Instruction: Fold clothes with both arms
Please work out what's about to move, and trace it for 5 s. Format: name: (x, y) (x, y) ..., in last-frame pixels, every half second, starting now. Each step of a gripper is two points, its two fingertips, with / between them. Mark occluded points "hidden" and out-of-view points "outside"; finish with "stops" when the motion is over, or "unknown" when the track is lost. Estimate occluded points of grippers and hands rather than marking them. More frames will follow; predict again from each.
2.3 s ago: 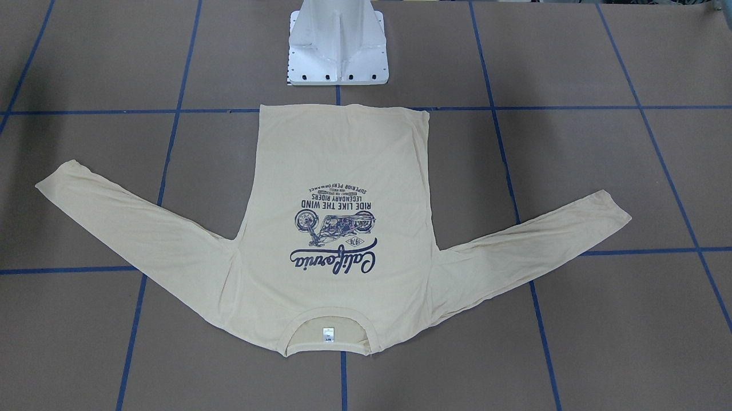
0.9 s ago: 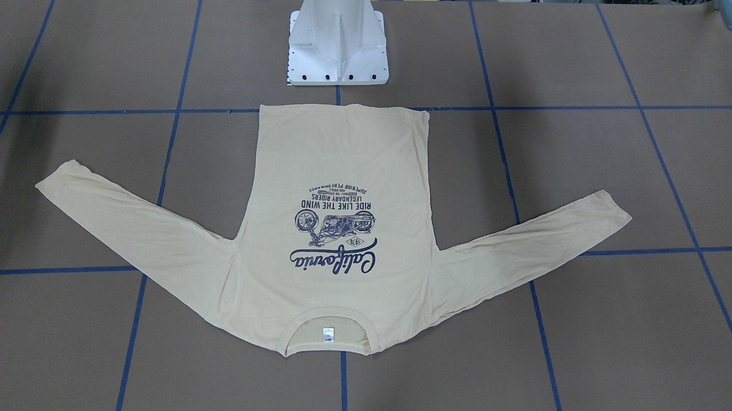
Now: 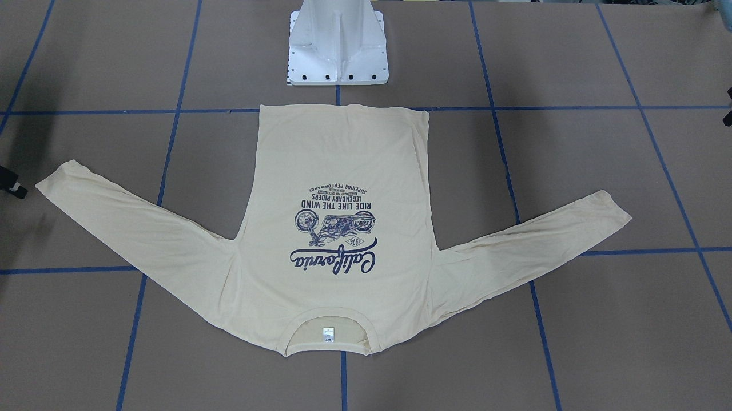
cream long-sleeve shirt: (336, 235) (336, 235) (336, 235) (336, 235) (336, 235) (336, 235) (341, 236) (347, 237) (353, 238) (359, 238) (362, 237)
robot's right gripper: (25, 195)/outside (41, 195)/(12, 194) (41, 186)/(13, 184) (50, 185)/(23, 182) (52, 185)/(31, 183) (44, 185)/(42, 185) (57, 177)/(57, 177) (100, 183)/(100, 183) (204, 200)/(203, 200) (347, 224)/(346, 224) (428, 240)/(427, 240)

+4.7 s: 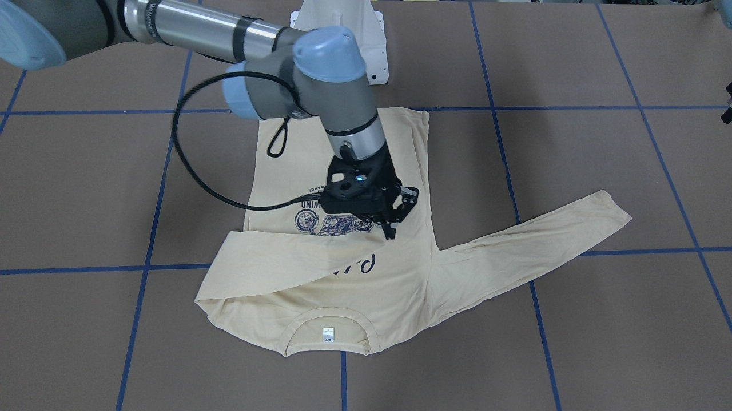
robot's left gripper: outside/(725, 123) outside/(725, 123) outside/(724, 122) outside/(724, 122) outside/(721, 124) (726, 160)/(683, 147) (669, 200)/(633, 187) (652, 219)/(618, 205) (648, 222)/(621, 212) (641, 222)/(624, 216) (634, 223)/(621, 218)
robot's right gripper: (389, 235)/(389, 236) (440, 236)/(439, 236) (457, 237)/(457, 237) (469, 246)/(467, 246) (492, 245)/(456, 246) (485, 240)/(437, 239) (431, 230)/(388, 230) (389, 222)/(349, 222) (376, 223)/(337, 223) (368, 219)/(330, 220) (367, 218)/(329, 219)

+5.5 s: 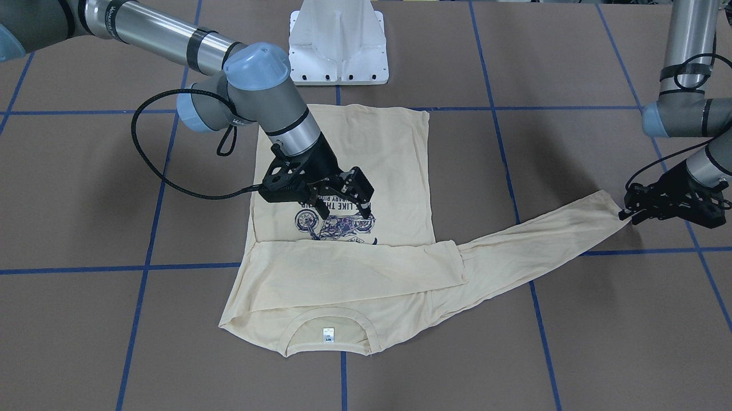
cream long-sleeve shirt: (365, 236) (364, 237) (363, 237) (357, 236) (349, 234) (342, 232) stops
robot's left gripper: (632, 222)/(619, 218) (625, 219)/(624, 219) (604, 214)/(603, 214) (505, 205)/(505, 205) (365, 209)/(365, 209) (265, 246)/(264, 246) (249, 270)/(248, 271) (220, 258)/(219, 258) (221, 258)/(204, 263) (271, 224)/(244, 228) (374, 186)/(349, 180)
robot's right gripper: (367, 217)/(329, 218) (359, 213)/(321, 214) (298, 203)/(261, 206) (206, 216)/(167, 219) (133, 219)/(92, 222) (110, 216)/(67, 220) (100, 212)/(59, 216) (96, 207)/(56, 212) (95, 206)/(56, 211) (132, 193)/(100, 193) (209, 154)/(183, 145)

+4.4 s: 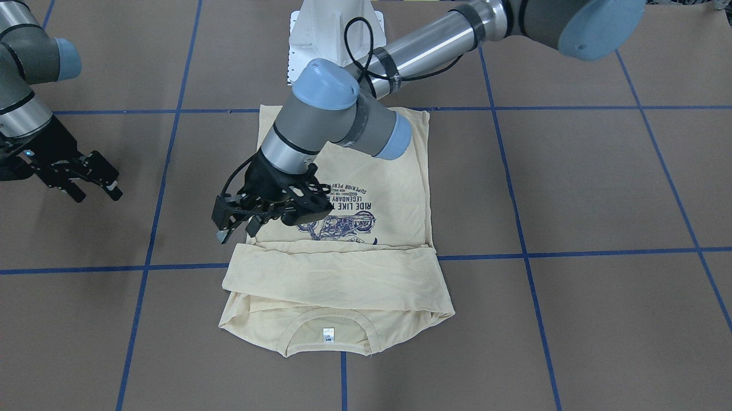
robot's left gripper: (251, 234)/(224, 239) (359, 189)/(334, 185) (443, 176)/(420, 167) (466, 174)/(441, 164) (468, 175)/(443, 165) (469, 175)/(444, 166) (469, 176)/(444, 166) (469, 176)/(444, 166) (469, 175)/(443, 165) (469, 174)/(443, 165) (466, 169)/(440, 163)
robot's right gripper: (120, 198)/(86, 200) (193, 162)/(167, 155) (261, 119)/(237, 107) (271, 106)/(254, 95) (269, 109)/(253, 98) (271, 112)/(256, 101) (274, 113)/(259, 102) (272, 114)/(257, 103) (270, 114)/(259, 106) (264, 110)/(264, 110) (252, 104)/(251, 104)

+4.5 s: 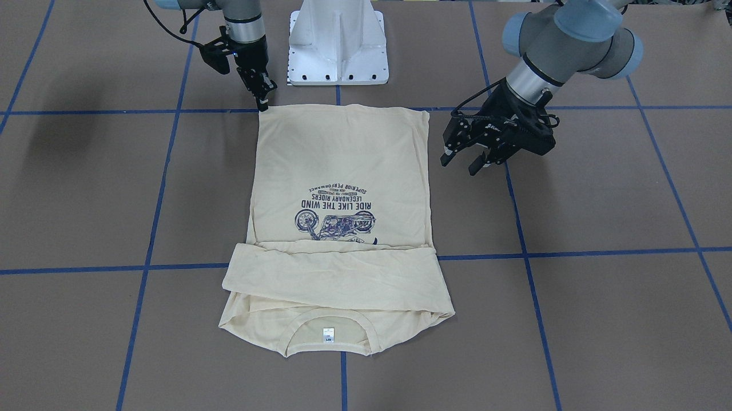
cream long-sleeve shirt: (340, 232) (336, 230) (333, 228) (332, 227) (332, 227) (332, 227) (332, 227) (332, 227) (332, 223) (333, 210) (334, 197)
robot's left gripper: (469, 173)/(443, 164) (465, 169)/(440, 163) (436, 139)/(413, 139) (423, 112)/(401, 114) (419, 108)/(399, 111) (418, 110)/(399, 113) (415, 111)/(400, 114) (409, 113)/(405, 113) (404, 109)/(404, 109) (406, 90)/(405, 90) (412, 66)/(412, 66)
robot's right gripper: (264, 110)/(263, 110) (250, 104)/(249, 104) (242, 101)/(242, 101) (244, 101)/(244, 100) (245, 100)/(244, 100) (244, 100)/(244, 100) (244, 101)/(244, 100) (244, 100)/(244, 100) (245, 100)/(244, 99) (249, 90)/(249, 90) (250, 72)/(250, 72)

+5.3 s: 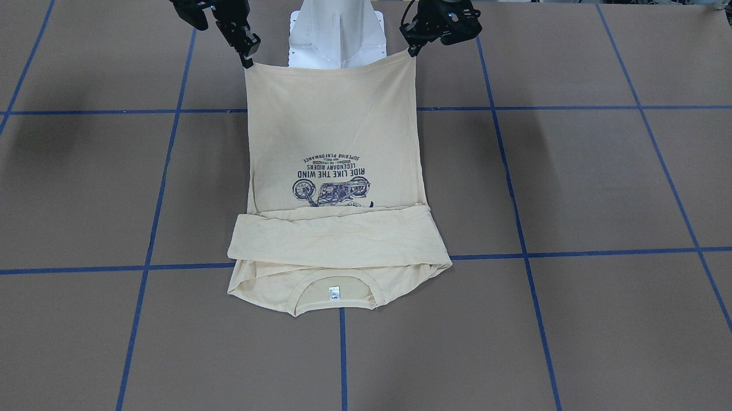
cream long-sleeve shirt: (335, 191) (336, 205) (336, 219) (336, 226) (336, 233) (337, 239) stops
robot's left gripper: (411, 56)/(410, 56) (404, 71)/(404, 71) (411, 131)/(411, 131) (437, 167)/(436, 167) (451, 214)/(451, 214) (447, 257)/(446, 257) (452, 270)/(451, 270) (455, 276)/(455, 276) (460, 275)/(450, 279) (478, 259)/(444, 266) (471, 232)/(436, 234)
robot's right gripper: (249, 67)/(248, 67) (248, 89)/(247, 88) (247, 143)/(247, 142) (223, 199)/(222, 199) (233, 251)/(232, 250) (232, 281)/(232, 281) (228, 289)/(227, 289) (230, 293)/(229, 292) (250, 304)/(230, 280) (235, 271)/(209, 244) (235, 212)/(210, 191)

